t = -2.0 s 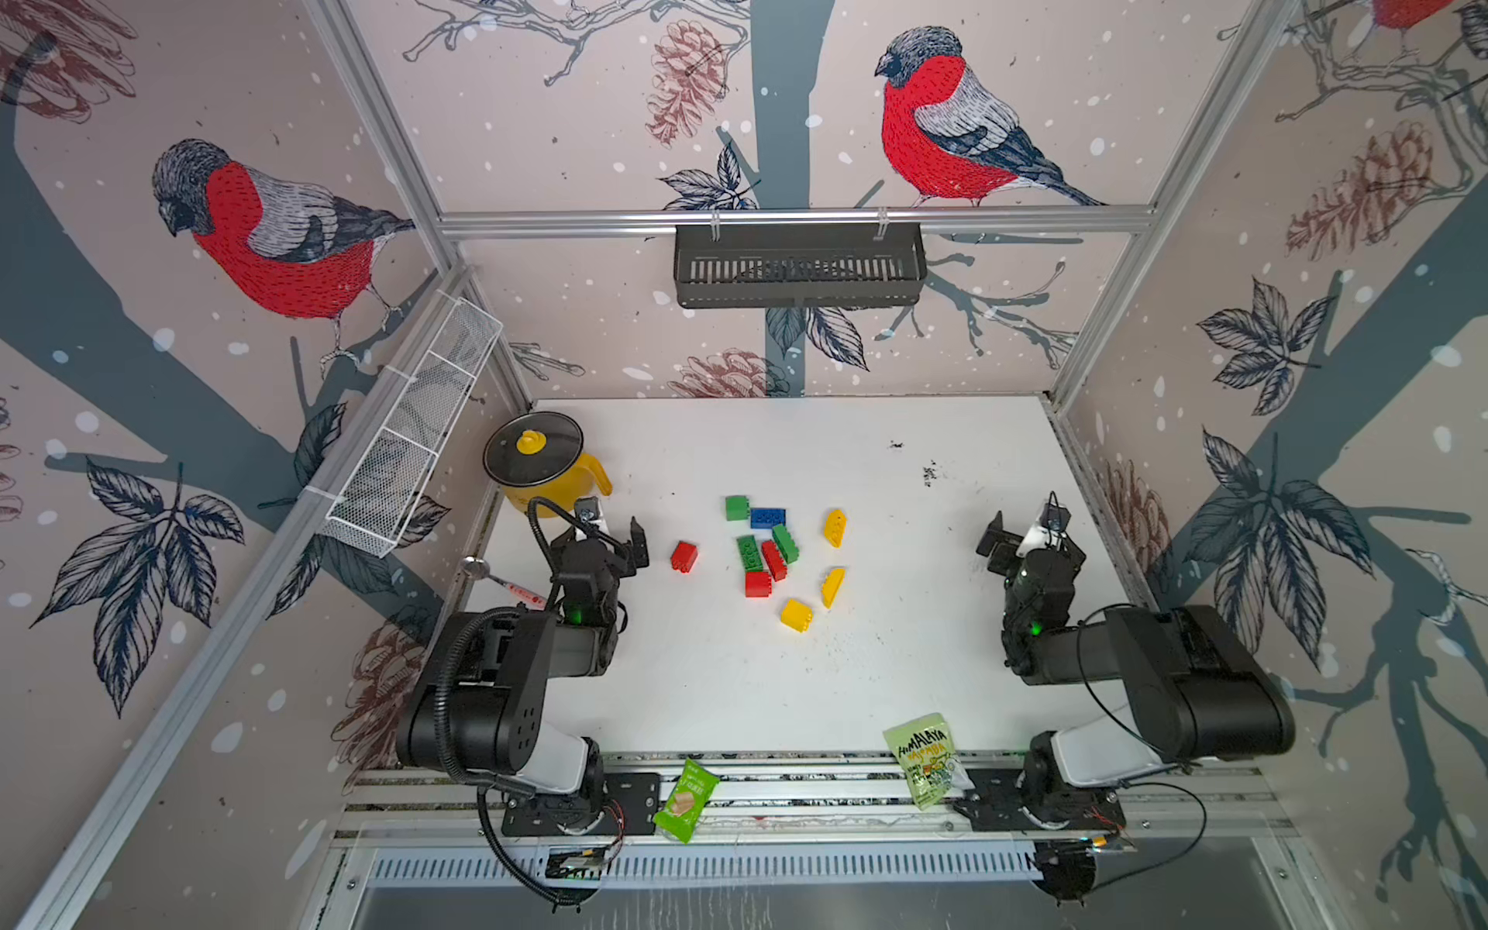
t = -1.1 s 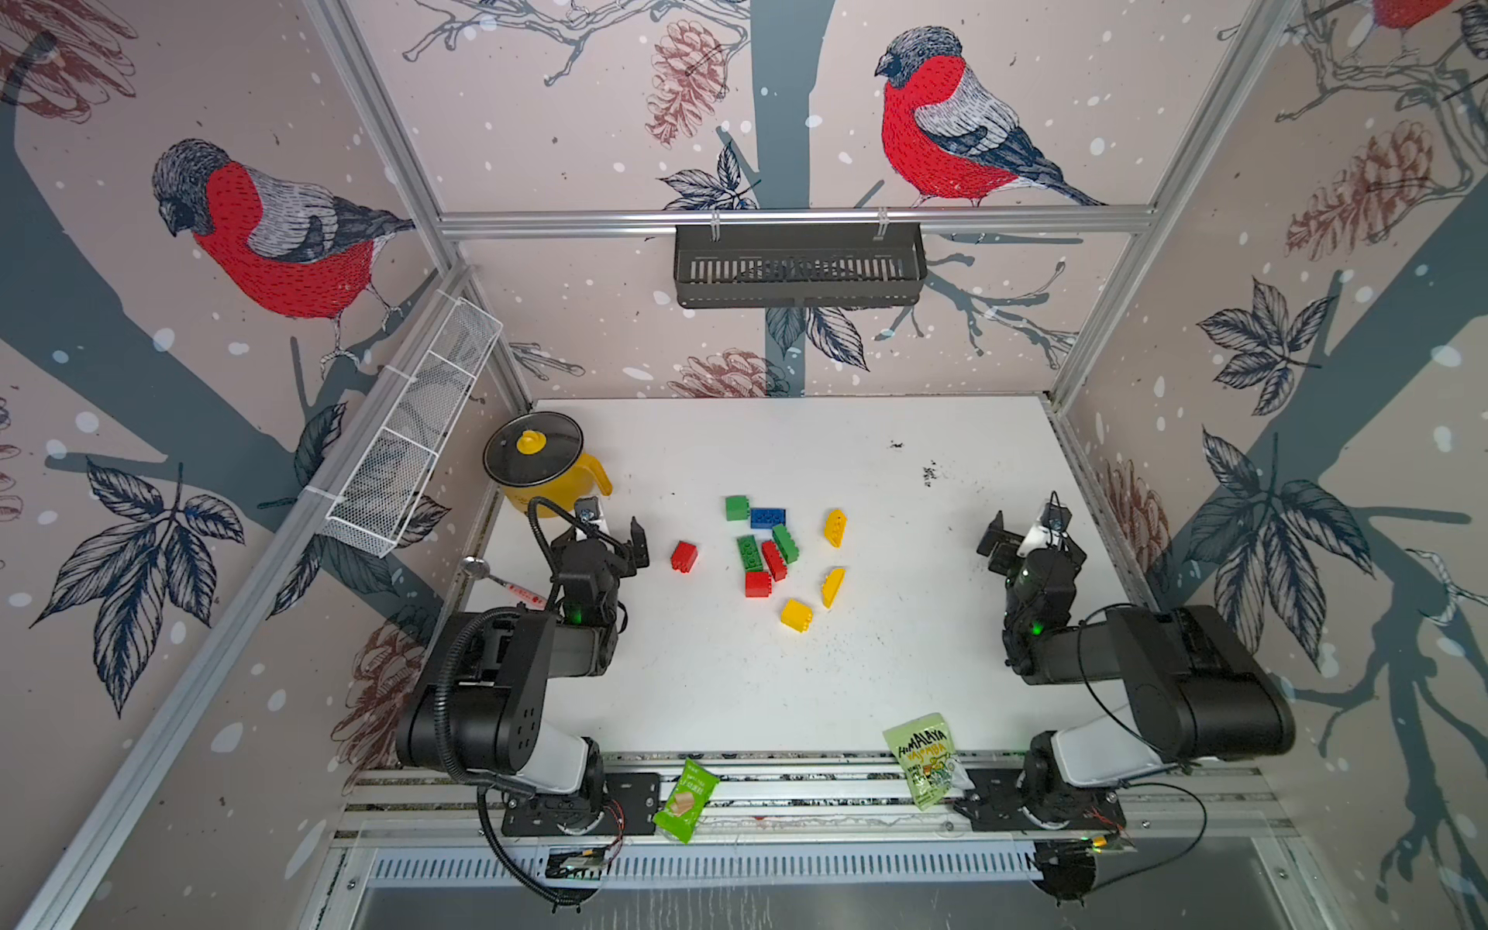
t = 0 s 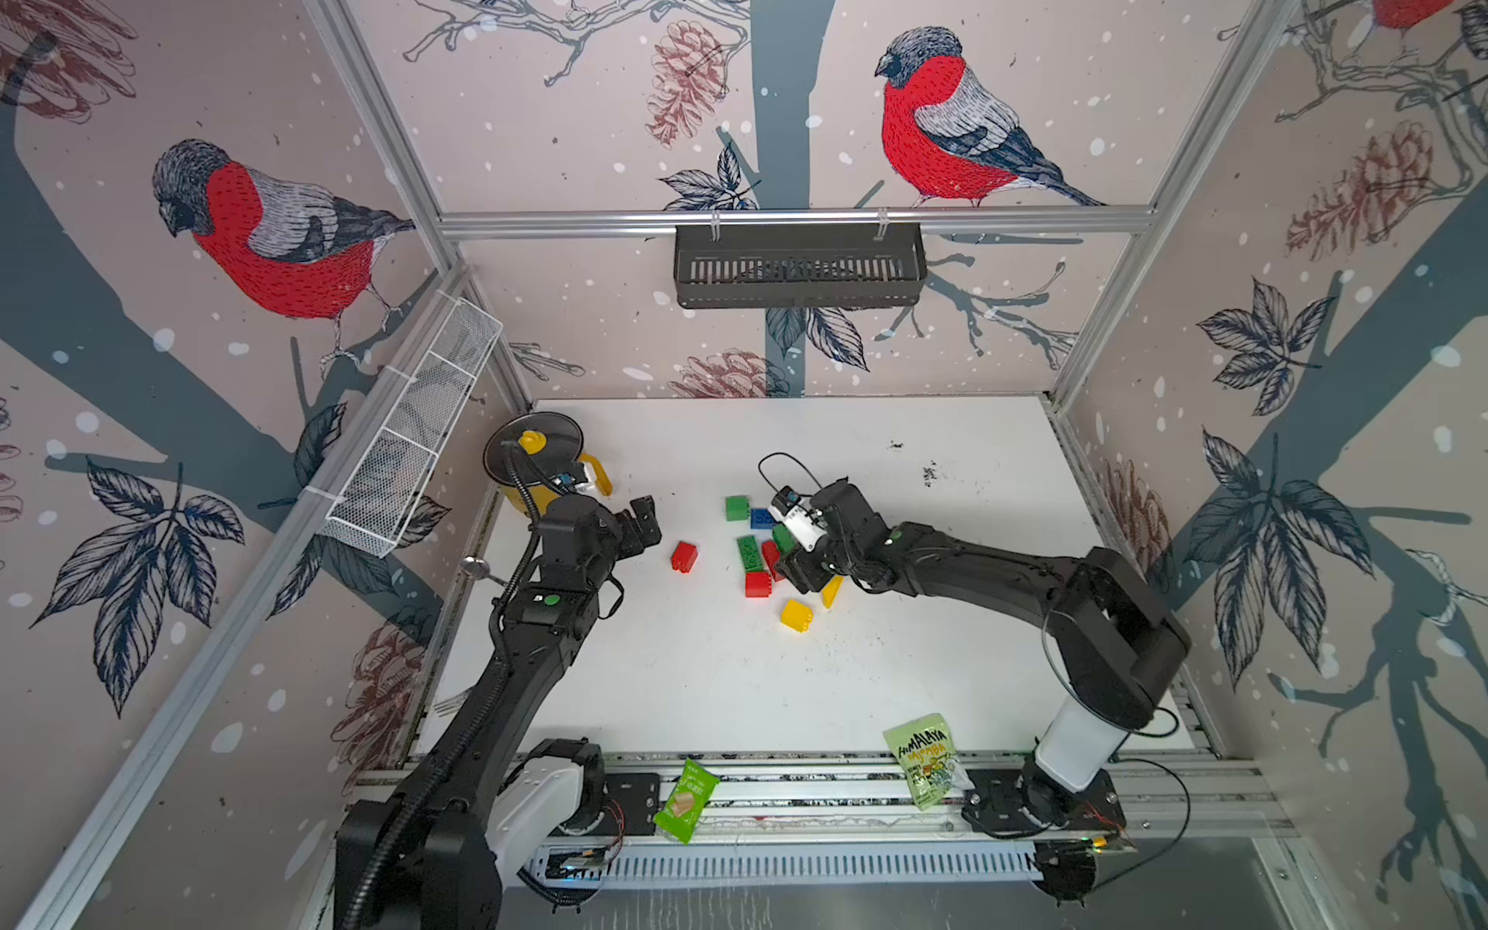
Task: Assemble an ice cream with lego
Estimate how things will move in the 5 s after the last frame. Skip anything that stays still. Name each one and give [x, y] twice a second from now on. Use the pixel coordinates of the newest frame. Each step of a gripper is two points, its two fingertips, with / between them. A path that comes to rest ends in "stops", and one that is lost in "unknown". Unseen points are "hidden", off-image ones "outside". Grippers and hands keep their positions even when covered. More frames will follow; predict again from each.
red square lego brick: [758, 584] [758, 584] [758, 584] [749, 594] [749, 579] [802, 580] [915, 615] stops
robot's right gripper: [777, 565]/[802, 540] [747, 580]/[761, 551] [750, 603]/[763, 574] [751, 615]/[762, 588] [742, 601]/[752, 583] [782, 540]/[793, 529] [910, 626]/[926, 622] [898, 628]/[915, 625] [877, 574]/[908, 567] [799, 597]/[823, 570] [788, 615]/[809, 586]

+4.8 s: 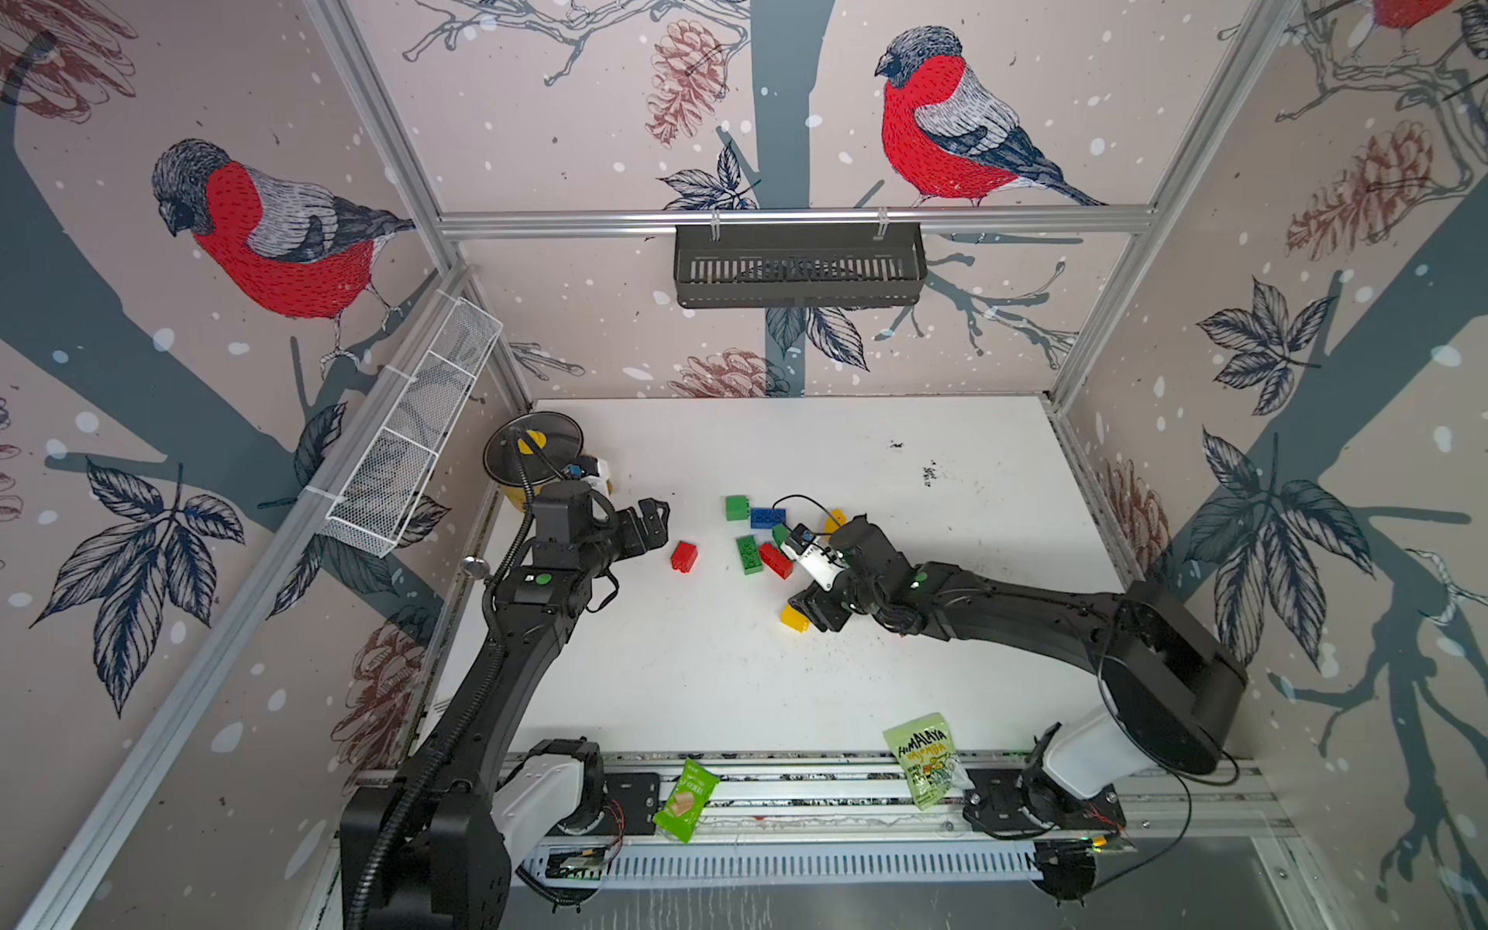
yellow square lego brick: [795, 614] [795, 614] [795, 614] [846, 616] [897, 617] [912, 628] [874, 652] [860, 656] hidden hidden hidden
robot's right gripper: [791, 603]/[813, 576] [784, 626]/[803, 598] [788, 626]/[803, 605] [790, 608]/[801, 594] [896, 582]/[913, 578] [913, 619]/[930, 615] [864, 652]/[881, 645] [841, 658]/[868, 645] [837, 644]/[867, 626] [842, 651]/[870, 635] [845, 657]/[867, 644]

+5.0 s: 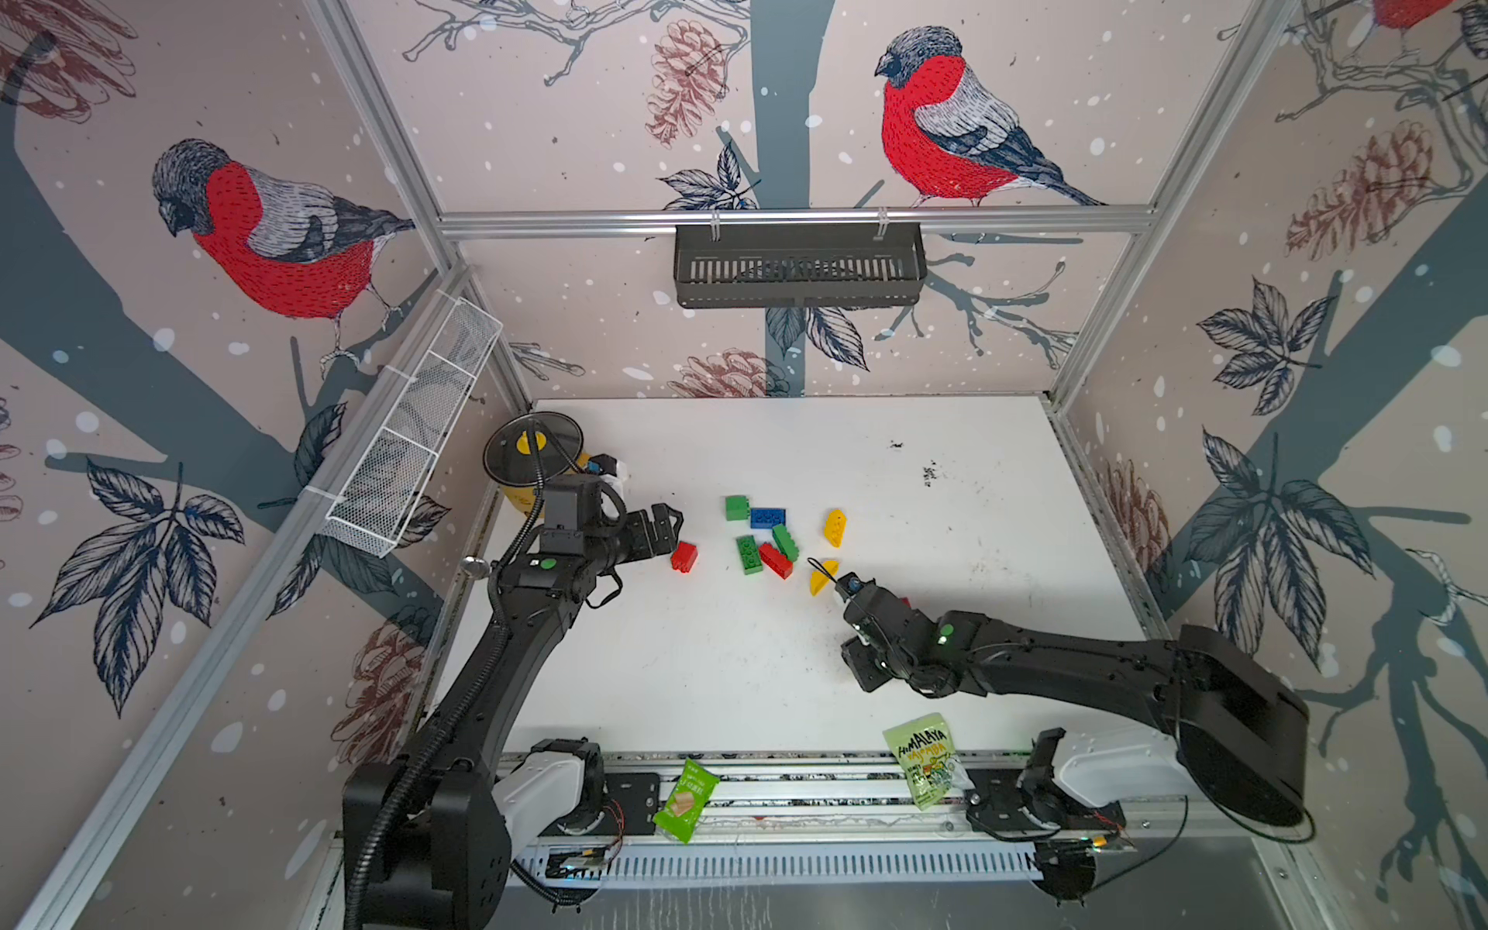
robot's right gripper: [845, 657]/[867, 644] [849, 645]/[865, 637] [889, 568]/[907, 566] [894, 592]/[912, 589] [889, 587]/[907, 584] [895, 593]/[913, 590] [900, 607]/[918, 604] [902, 600]/[920, 598] [897, 601]/[915, 599] [882, 591]/[900, 590] [879, 585]/[897, 585]

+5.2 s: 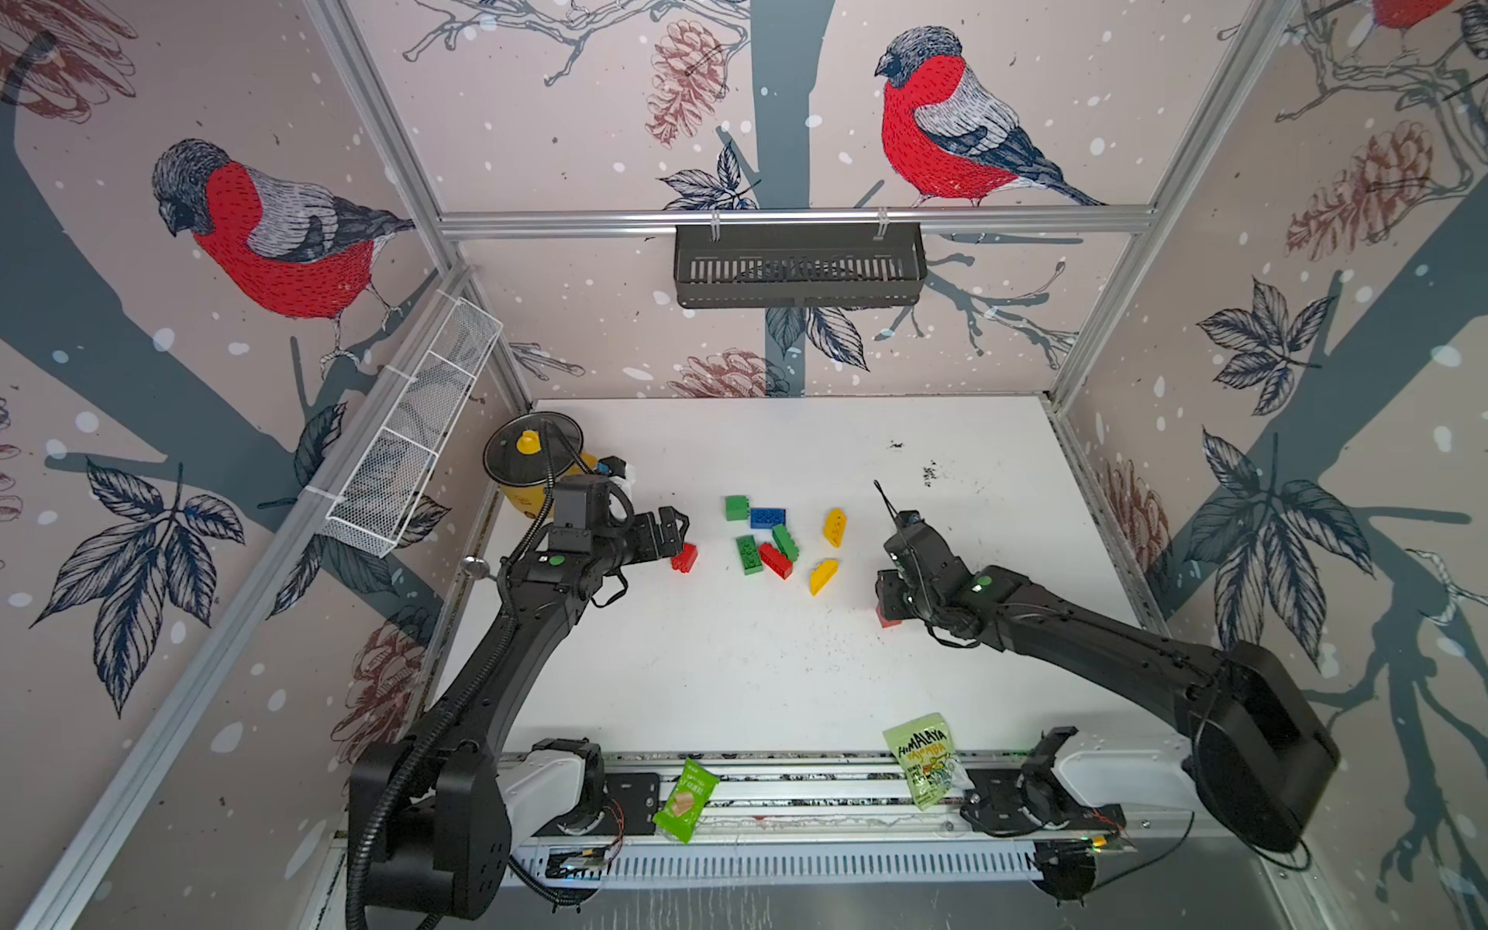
robot's right gripper: [877, 588]/[904, 586] [879, 588]/[913, 584] [886, 597]/[910, 593] [881, 592]/[898, 590] [871, 571]/[906, 566] [811, 524]/[836, 512] [764, 545]/[780, 533] [756, 558]/[771, 545] [768, 575]/[780, 564] [768, 565]/[779, 556] [781, 559]/[790, 551]

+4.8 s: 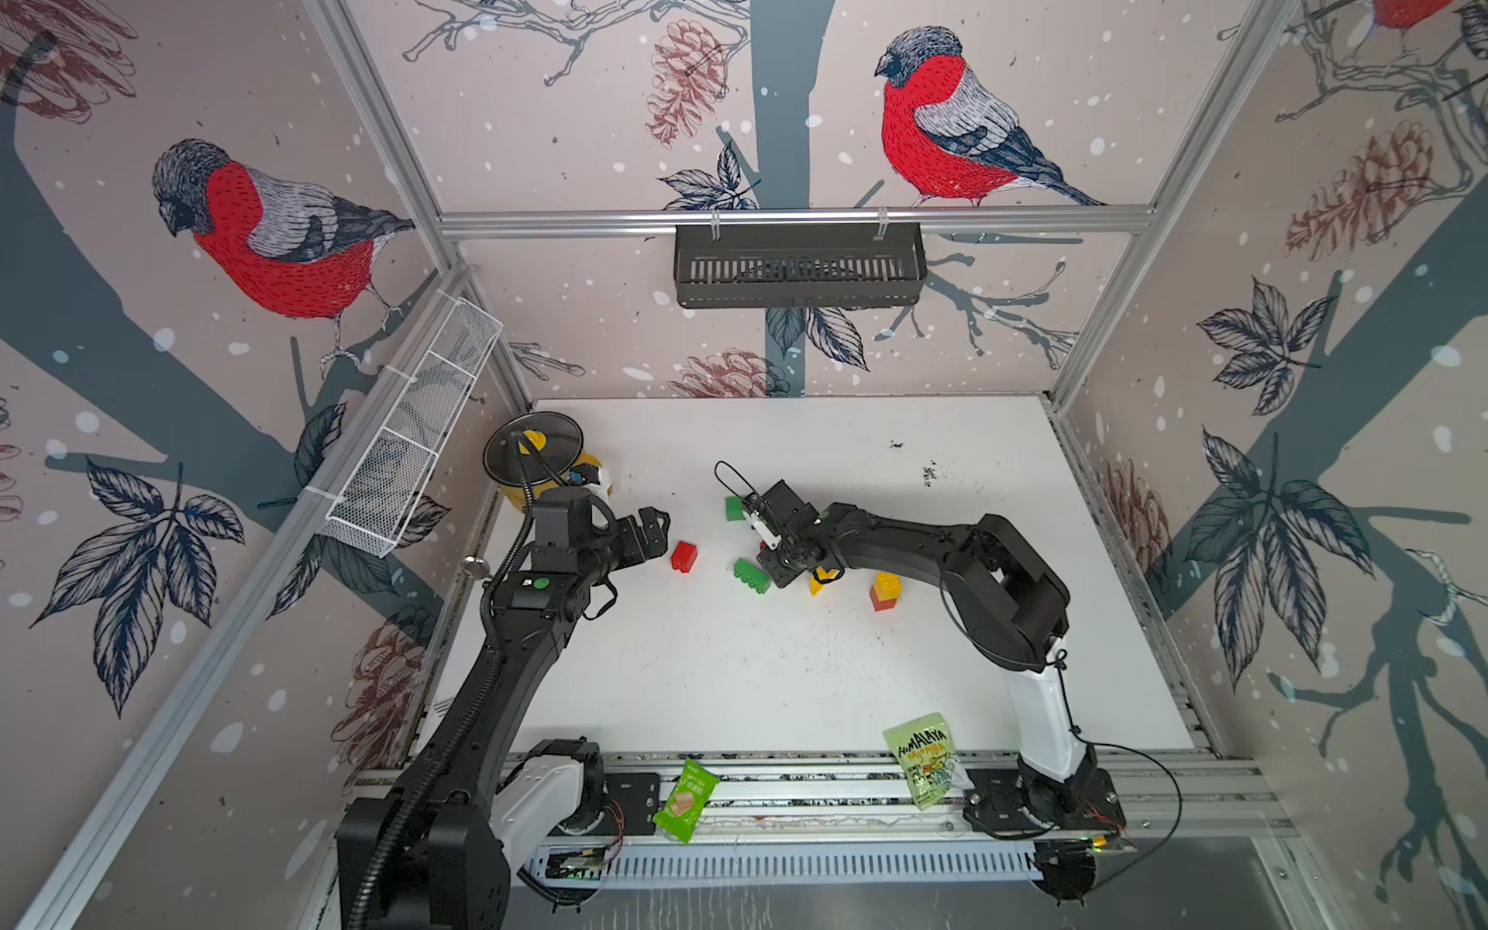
robot's right gripper: [772, 563]/[781, 556] [812, 596]/[822, 588] [820, 628]/[831, 619] [787, 641]/[813, 624] [796, 631]/[826, 619] [794, 629]/[817, 619] [796, 625]/[808, 619] [846, 610]/[855, 603] [823, 617]/[842, 600] [808, 603]/[838, 593] [818, 614]/[843, 606]

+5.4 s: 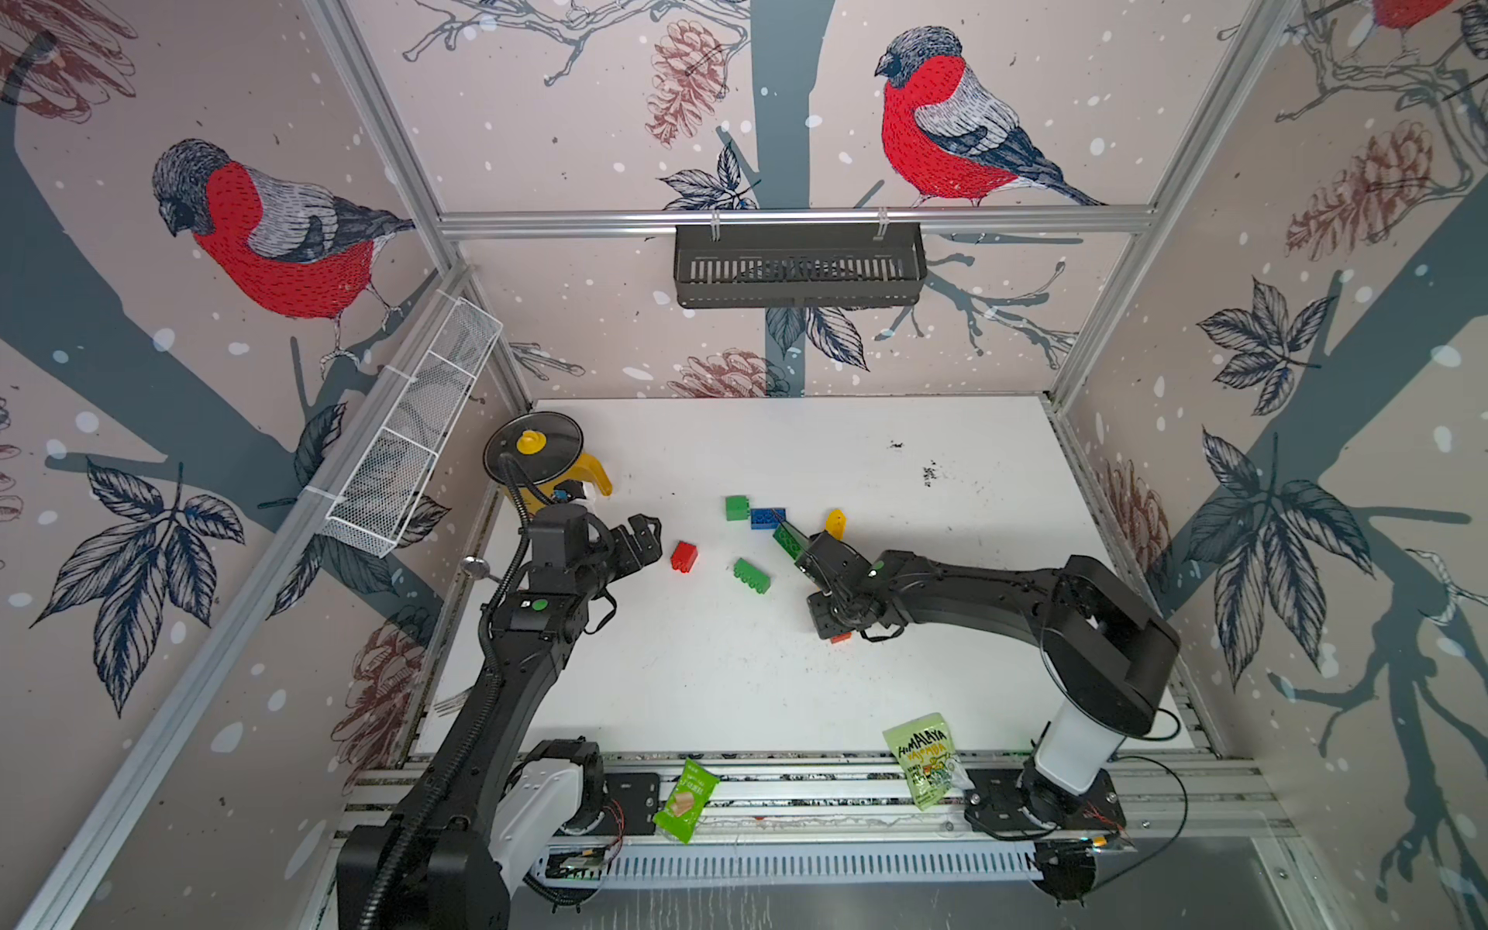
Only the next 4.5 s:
red curved lego brick: [839, 632] [839, 628] hidden hidden [892, 585] stops
robot's left gripper: [609, 544]/[657, 523] [609, 543]/[657, 523] [621, 540]/[668, 521] [673, 528]/[718, 522] stops
robot's right gripper: [819, 617]/[840, 610] [823, 614]/[839, 608] [831, 572]/[849, 568] [890, 563]/[909, 561] [880, 567]/[899, 564] stops

